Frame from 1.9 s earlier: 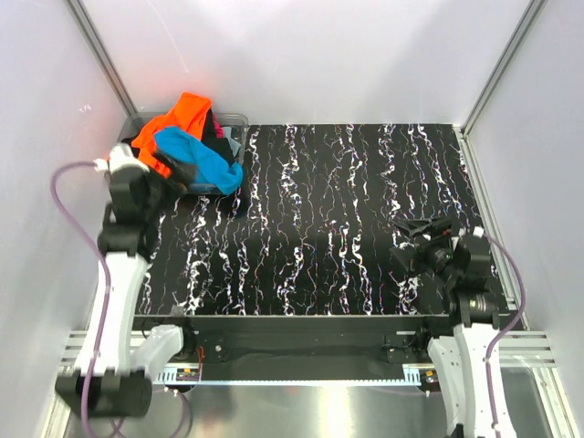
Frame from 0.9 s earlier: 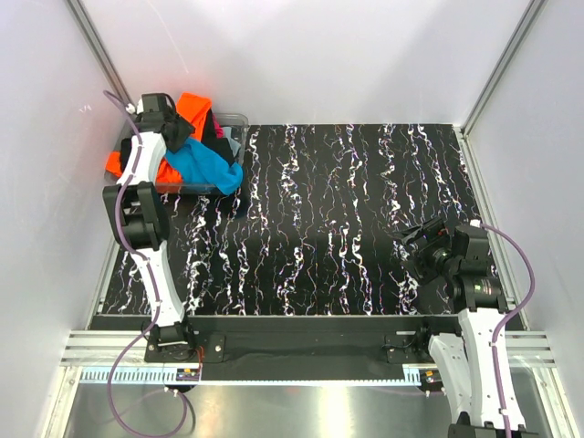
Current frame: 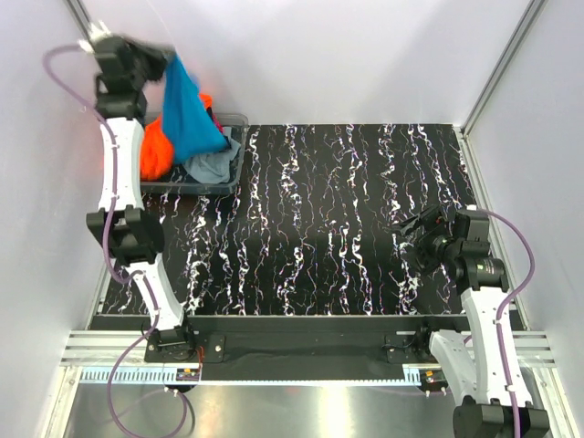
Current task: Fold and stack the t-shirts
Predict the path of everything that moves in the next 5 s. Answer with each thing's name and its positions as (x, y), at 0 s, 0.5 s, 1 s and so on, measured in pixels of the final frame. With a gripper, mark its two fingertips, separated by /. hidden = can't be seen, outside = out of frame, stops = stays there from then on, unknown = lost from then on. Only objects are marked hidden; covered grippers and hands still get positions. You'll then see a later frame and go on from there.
blue t-shirt: (190, 117) (242, 152) (314, 261) (313, 289) (296, 291) (296, 284) (286, 264) (285, 260) (283, 259) (283, 259) (277, 253)
robot's left gripper: (169, 47)/(169, 47) (224, 53)/(224, 53) (316, 255)/(316, 255) (253, 289)/(253, 289) (222, 298)/(222, 298) (216, 293)/(216, 293) (229, 204)/(229, 204) (238, 223)/(238, 223) (241, 221)/(241, 221) (238, 221)/(238, 221) (227, 219)/(227, 219)
robot's right gripper: (389, 228)/(402, 253) (384, 226)/(399, 249) (364, 235)/(383, 251) (297, 267)/(310, 257) (296, 259)/(316, 253) (321, 242)/(321, 242) (356, 255)/(357, 255) (276, 245)/(290, 231) (268, 262)/(273, 250) (265, 250)/(272, 239) (264, 230)/(264, 230)

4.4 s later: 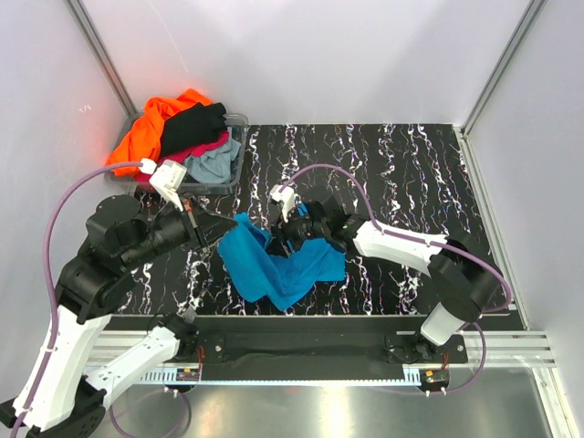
blue t-shirt: (283, 259) (281, 260) (249, 207) (200, 202) (255, 243) (331, 235) (343, 236) (346, 237) (338, 231) (332, 226) (332, 225)
robot's left gripper: (238, 221)/(238, 221) (232, 222)/(232, 222) (168, 165)/(168, 165) (21, 179)/(21, 179) (243, 122)/(243, 122) (322, 139)/(337, 145) (281, 183)/(303, 191) (277, 232)/(295, 230) (259, 196)/(278, 196) (245, 257)/(256, 255) (246, 301)/(257, 293)
robot's right gripper: (266, 251)/(272, 240) (259, 236)/(259, 236) (302, 148)/(302, 148) (311, 118)/(311, 118) (339, 187)/(339, 187) (426, 216)/(426, 216) (410, 224)/(432, 229) (375, 217)/(402, 227) (381, 220)/(405, 235) (390, 260)/(400, 269) (389, 263)/(399, 274)

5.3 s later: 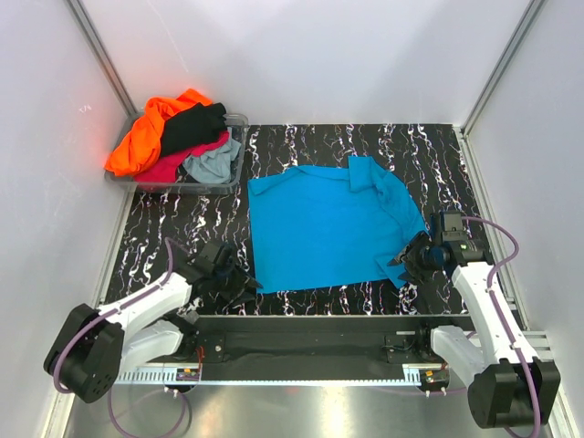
robot's left gripper: (253, 297)/(261, 287) (258, 292)/(261, 286) (255, 280)/(255, 280) (256, 275)/(256, 275) (255, 274)/(255, 274) (254, 272)/(254, 272) stops
robot's right gripper: (389, 264)/(399, 276) (389, 267)/(399, 279) (398, 273)/(405, 284) (393, 281)/(400, 294) (393, 276)/(401, 289) (401, 274)/(404, 280) (405, 275)/(405, 275) (400, 248)/(400, 248) (387, 260)/(388, 261) (385, 266)/(391, 272) (387, 272)/(387, 272)

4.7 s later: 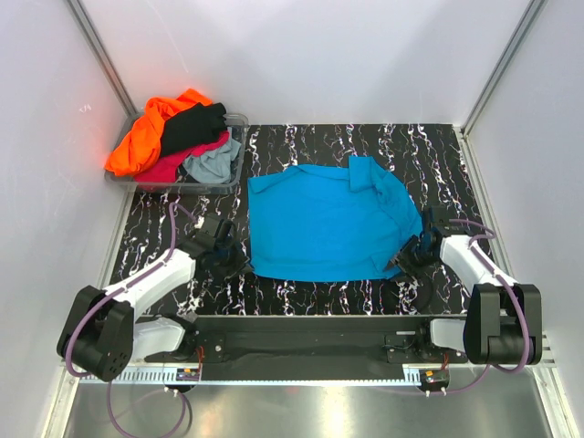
blue t-shirt: (330, 223) (337, 211) (336, 176) (347, 183) (378, 250) (348, 237) (347, 228) (347, 221) (374, 155) (368, 149) (364, 186)
robot's left gripper: (252, 268)/(252, 268) (252, 257)/(252, 257) (224, 164)/(224, 164) (155, 130)/(155, 130) (187, 123)/(187, 123) (251, 157)/(251, 157) (253, 151)/(253, 151) (249, 145)/(249, 145) (250, 89)/(250, 89) (179, 65)/(179, 65) (207, 51)/(207, 51)
robot's right gripper: (384, 270)/(391, 278) (397, 247)/(397, 247) (480, 104)/(480, 104) outside outside (454, 119)/(454, 119) (427, 136)/(427, 136) (438, 130)/(438, 130) (507, 68)/(507, 68) outside outside

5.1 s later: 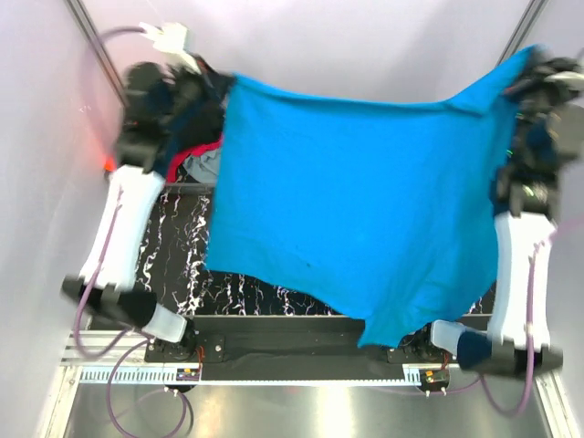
blue t-shirt: (365, 198) (360, 216) (355, 209) (354, 211) (351, 214) (351, 214) (351, 214) (351, 214) (353, 213) (360, 206) (360, 206)
robot's left gripper: (234, 77)/(234, 77) (271, 146)/(271, 146) (263, 137)/(263, 137) (261, 142)/(261, 142) (261, 148)/(261, 148) (261, 153)/(261, 153) (257, 160)/(263, 158) (256, 143)/(261, 141) (297, 162)/(298, 162) (293, 178)/(296, 177) (287, 194)/(289, 193)
robot's right gripper: (537, 49)/(537, 49) (446, 133)/(446, 133) (441, 137)/(441, 137) (443, 161)/(443, 161) (436, 186)/(436, 186) (435, 195)/(435, 195) (433, 206)/(442, 213) (431, 178)/(441, 186) (428, 192)/(431, 194) (434, 169)/(442, 174) (406, 186)/(415, 190)

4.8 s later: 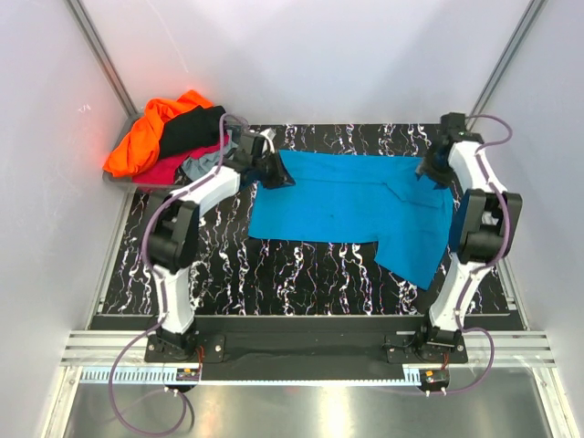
robot's left gripper: (292, 183)/(294, 183) (281, 209)/(282, 208) (279, 208)/(280, 208) (275, 209)/(276, 209) (273, 211)/(274, 211) (272, 214)/(272, 214) (270, 213)/(270, 213) (269, 213)/(269, 213) (269, 213)/(269, 213) (268, 212)/(269, 212) (283, 199)/(284, 199)
robot's right gripper: (419, 181)/(434, 188) (397, 194)/(409, 199) (402, 195)/(407, 196) (409, 176)/(409, 176) (402, 172)/(416, 177) (405, 177)/(411, 181) (401, 182)/(406, 186) (403, 186)/(403, 186) (400, 196)/(400, 196) (393, 202)/(398, 208) (434, 196)/(444, 208)

